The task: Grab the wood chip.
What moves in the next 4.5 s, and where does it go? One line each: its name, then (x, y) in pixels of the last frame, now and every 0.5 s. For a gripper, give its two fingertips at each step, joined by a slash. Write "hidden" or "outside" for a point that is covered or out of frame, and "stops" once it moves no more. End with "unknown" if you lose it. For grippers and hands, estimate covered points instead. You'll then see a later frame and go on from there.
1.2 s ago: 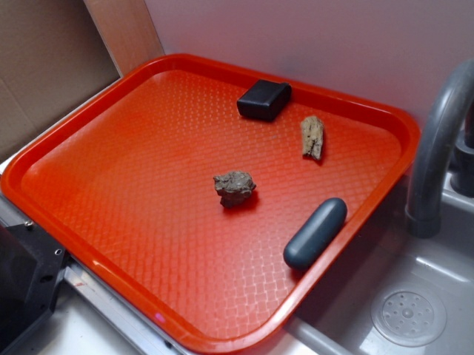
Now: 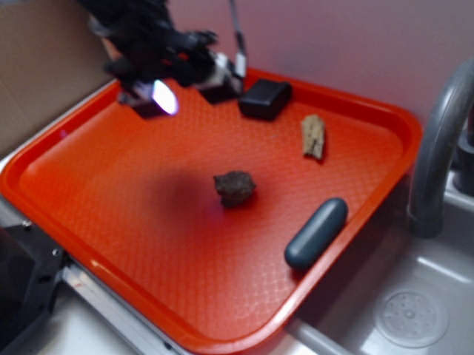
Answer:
tan wood chip: (313, 137) (313, 137) (316, 134) (325, 128) (326, 126) (322, 127) (300, 135) (278, 143) (186, 106) (99, 60)
robot's right gripper: (184, 108)/(236, 96) (211, 113)/(263, 100) (232, 124)/(287, 115) (313, 151)/(373, 147) (307, 148)/(366, 144) (320, 140)/(380, 142) (327, 139)/(373, 139) (301, 142)/(335, 143) (193, 100)/(214, 100) (112, 47)/(127, 46)

